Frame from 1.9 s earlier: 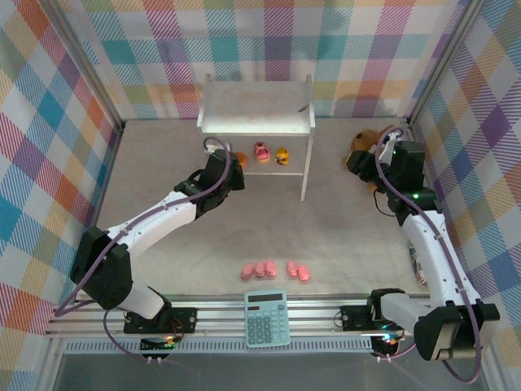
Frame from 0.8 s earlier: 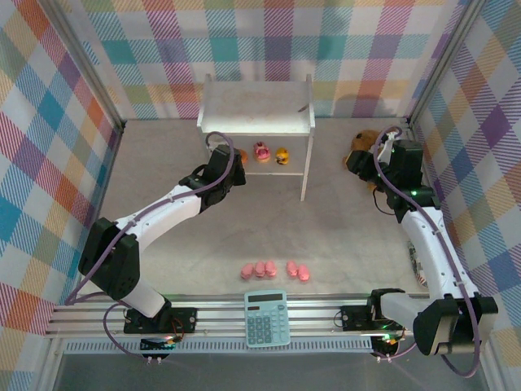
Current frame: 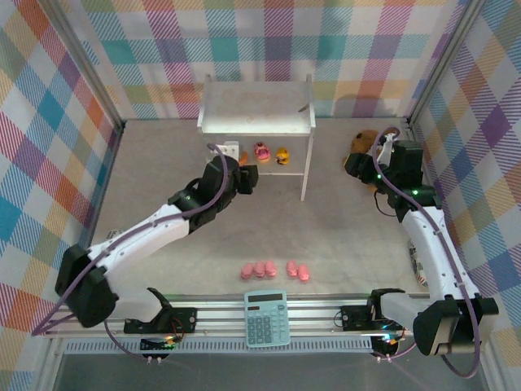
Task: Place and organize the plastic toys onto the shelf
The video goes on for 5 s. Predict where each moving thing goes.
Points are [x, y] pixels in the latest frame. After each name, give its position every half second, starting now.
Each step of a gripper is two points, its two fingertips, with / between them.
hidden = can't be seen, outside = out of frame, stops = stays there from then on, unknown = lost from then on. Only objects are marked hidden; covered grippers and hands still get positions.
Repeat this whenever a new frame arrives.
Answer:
pink toy pig: [303, 273] [303, 273] [303, 273] hidden hidden hidden hidden [302, 268] [302, 267] [301, 267] [296, 241]
robot's left gripper: [239, 167]/[253, 167] [202, 196]/[220, 196] [195, 221]/[213, 221] [192, 219]/[209, 218] [189, 219]/[207, 218] [188, 219]/[206, 218] [187, 218]/[206, 218] stops
robot's right gripper: [350, 160]/[365, 166] [321, 206]/[336, 206] [311, 274]/[327, 272] [302, 276]/[316, 275] [299, 277]/[312, 276] [302, 277]/[309, 276] [305, 275]/[306, 275] [297, 265]/[311, 263] [297, 267]/[312, 264] [297, 266]/[306, 265] [300, 264]/[301, 264]

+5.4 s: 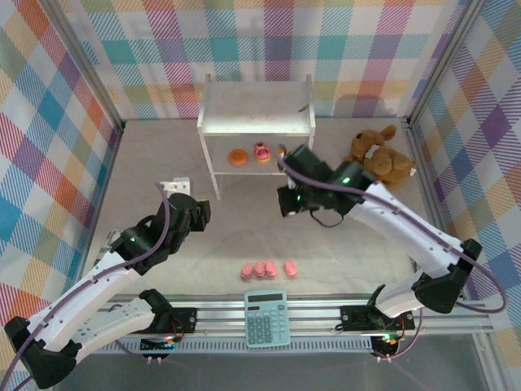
pink toy pig: [291, 207] [290, 118] [297, 110] [295, 117] hidden hidden [280, 116] [280, 116] hidden hidden hidden
robot's left gripper: [182, 203]/[202, 202] [184, 185]/[205, 185] stops
robot's right gripper: [286, 200]/[286, 200] [289, 121]/[289, 121] [297, 114]/[298, 113] [297, 120]/[297, 120] [292, 121]/[297, 120] [290, 120]/[299, 118] [286, 118]/[299, 116] [283, 118]/[299, 115] [280, 115]/[298, 110] [276, 118]/[294, 114] [273, 121]/[290, 118]

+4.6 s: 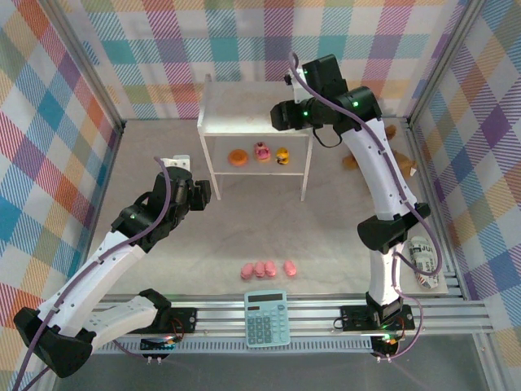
pink toy pig: [290, 268] [290, 268] [290, 268] [290, 268] [290, 268] [290, 268] [290, 268] [290, 268] hidden hidden [286, 121]
robot's left gripper: [183, 184]/[203, 183] [183, 184]/[203, 183] [183, 184]/[202, 183] [183, 183]/[202, 183] [198, 216]/[214, 218] [209, 238]/[224, 240] [208, 237]/[223, 240] [207, 237]/[222, 239] [205, 236]/[221, 238] [207, 223]/[223, 226] [208, 201]/[225, 204]
robot's right gripper: [276, 119]/[293, 115] [272, 122]/[289, 118] [267, 125]/[283, 121] [273, 124]/[289, 121] [296, 203]/[311, 198] [286, 273]/[300, 269] [283, 271]/[298, 267] [285, 271]/[300, 267] [291, 270]/[293, 269] [279, 229]/[281, 228] [289, 129]/[290, 129]

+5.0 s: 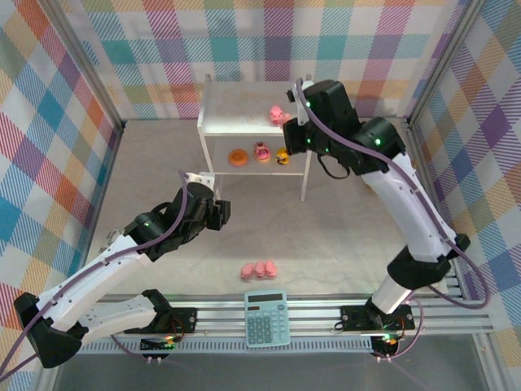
robot's left gripper: [208, 201]/[225, 204] [202, 202]/[219, 205] [201, 202]/[218, 204] [201, 202]/[218, 204] [200, 202]/[217, 204] [200, 201]/[217, 204] [199, 201]/[216, 203] [199, 201]/[216, 203] [199, 201]/[216, 203] [199, 201]/[216, 203] [210, 180]/[226, 182]
robot's right gripper: [289, 129]/[290, 128] [294, 114]/[295, 114] [294, 119]/[295, 119] [294, 121]/[298, 120] [291, 120]/[300, 118] [289, 120]/[300, 117] [289, 119]/[301, 117] [288, 119]/[300, 117] [287, 118]/[299, 116] [289, 117]/[301, 114] [294, 116]/[306, 114]

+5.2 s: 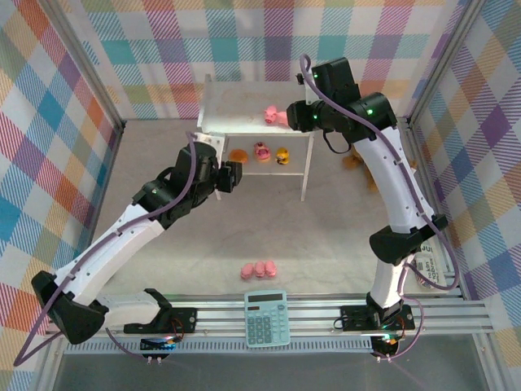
robot's left gripper: [221, 162]/[237, 164] [242, 148]/[256, 152] [257, 148]/[271, 153] [228, 140]/[245, 144] [195, 140]/[215, 144] [191, 142]/[211, 146] [187, 143]/[208, 146] [190, 145]/[210, 149] [223, 123]/[238, 126] [245, 85]/[259, 87] [252, 94]/[266, 97]
robot's right gripper: [294, 115]/[305, 113] [302, 119]/[315, 116] [305, 124]/[318, 120] [284, 120]/[298, 110] [282, 119]/[295, 108] [280, 120]/[292, 109] [279, 116]/[292, 104] [280, 106]/[296, 96] [291, 110]/[303, 106] [319, 111]/[331, 108] [325, 112]/[338, 110]

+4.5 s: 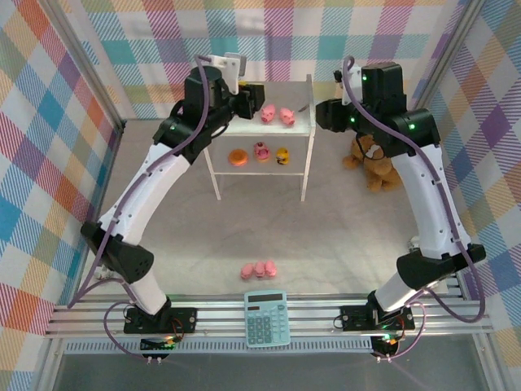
robot's left gripper: [245, 85]/[260, 87] [252, 95]/[266, 97] [247, 96]/[261, 99] [249, 99]/[263, 103] [251, 101]/[265, 105] [253, 101]/[268, 106] [251, 100]/[270, 106] [239, 87]/[260, 93] [220, 205]/[237, 213] [230, 262]/[244, 271] [234, 267]/[248, 277]
robot's right gripper: [319, 111]/[332, 109] [325, 112]/[338, 110] [326, 110]/[338, 108] [326, 111]/[339, 109] [328, 110]/[341, 108] [328, 111]/[341, 109] [329, 111]/[342, 109] [328, 112]/[344, 109] [355, 153]/[376, 156] [350, 182]/[370, 185] [350, 184]/[368, 187]

